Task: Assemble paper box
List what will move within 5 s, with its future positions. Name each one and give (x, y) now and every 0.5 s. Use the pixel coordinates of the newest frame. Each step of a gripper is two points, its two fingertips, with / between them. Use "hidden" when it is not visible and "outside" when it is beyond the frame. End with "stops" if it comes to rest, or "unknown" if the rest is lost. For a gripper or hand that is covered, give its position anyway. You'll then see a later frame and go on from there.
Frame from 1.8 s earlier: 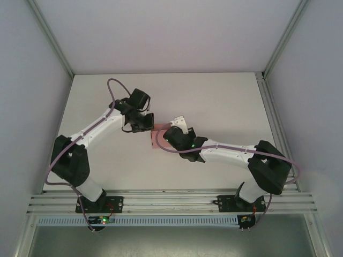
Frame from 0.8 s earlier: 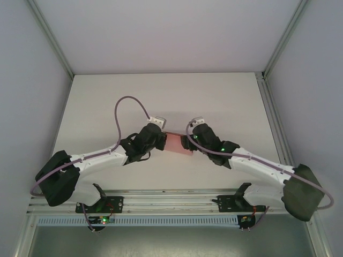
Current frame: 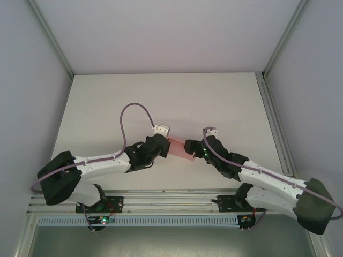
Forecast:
pink paper box: (181, 148) (182, 149) (181, 149) (180, 148) (181, 147) (184, 146) (186, 146) (188, 147) (195, 153) (203, 158) (205, 158)
robot's left gripper: (165, 139)/(166, 139) (160, 143)/(171, 148) (158, 148)/(174, 154) (160, 152)/(172, 147) (171, 151)/(176, 151) (175, 149)/(180, 150) (165, 137)/(181, 141) (122, 129)/(142, 129) (126, 135)/(146, 135) (135, 135)/(153, 135) (147, 138)/(164, 139)
robot's right gripper: (187, 143)/(201, 144) (191, 141)/(200, 143) (188, 139)/(196, 141) (188, 138)/(194, 140) (188, 137)/(191, 138) (191, 135)/(193, 136) (191, 126)/(201, 129) (181, 137)/(201, 140) (184, 140)/(197, 143) (201, 148)/(215, 154) (199, 150)/(217, 157)

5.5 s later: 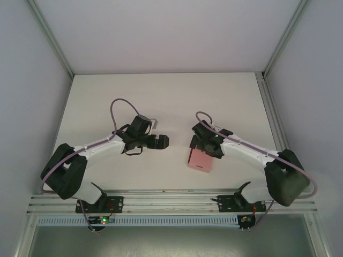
pink paper box: (202, 156) (200, 153) (195, 145) (189, 139) (196, 139) (200, 142) (202, 143) (202, 143) (203, 143) (202, 141) (196, 132)
robot's left gripper: (151, 140)/(167, 141) (163, 141)/(172, 140) (183, 137)/(186, 136) (182, 130)/(185, 129) (191, 128)/(195, 127) (205, 130)/(209, 130) (176, 127)/(191, 127) (146, 135)/(163, 134) (150, 137)/(166, 136) (163, 138)/(176, 136) (184, 141)/(192, 139)
robot's right gripper: (195, 144)/(213, 151) (192, 142)/(210, 148) (190, 135)/(204, 142) (185, 128)/(195, 136) (195, 127)/(205, 137) (208, 130)/(216, 140) (200, 133)/(216, 140) (193, 137)/(212, 140) (194, 137)/(212, 141) (195, 134)/(212, 140) (198, 128)/(206, 134)

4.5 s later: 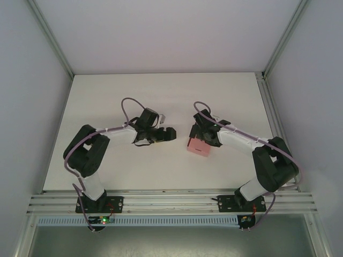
pink paper box: (202, 141) (196, 132) (197, 131) (198, 131) (197, 130) (195, 127) (195, 126) (195, 125) (196, 125) (180, 121) (170, 121)
robot's left gripper: (163, 138)/(176, 136) (184, 141)/(192, 139) (184, 138)/(192, 137) (181, 134)/(191, 133) (183, 131)/(193, 130) (181, 130)/(191, 129) (182, 126)/(193, 125) (182, 126)/(193, 124) (189, 127)/(197, 125) (181, 115)/(188, 116) (164, 111)/(171, 115)
robot's right gripper: (195, 134)/(213, 140) (198, 128)/(206, 134) (199, 126)/(208, 132) (206, 136)/(218, 142) (201, 132)/(210, 138) (200, 129)/(202, 131) (202, 131)/(203, 132) (203, 131)/(203, 132) (203, 131)/(204, 132) (200, 129)/(206, 135) (200, 129)/(208, 134)

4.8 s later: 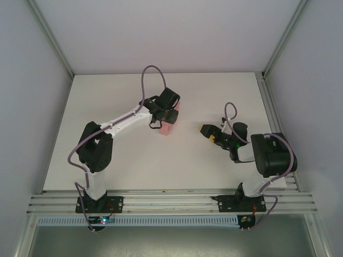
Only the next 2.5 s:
pink paper box: (170, 118) (171, 124) (172, 130) (170, 131) stops
robot's left gripper: (166, 113)/(174, 115) (163, 116)/(169, 122) (165, 122)/(179, 135) (119, 111)/(139, 111) (95, 129)/(114, 125) (98, 123)/(116, 120)
robot's right gripper: (200, 128)/(207, 134) (200, 130)/(209, 135) (198, 133)/(209, 139) (208, 122)/(224, 127) (220, 121)/(239, 121) (223, 116)/(241, 116)

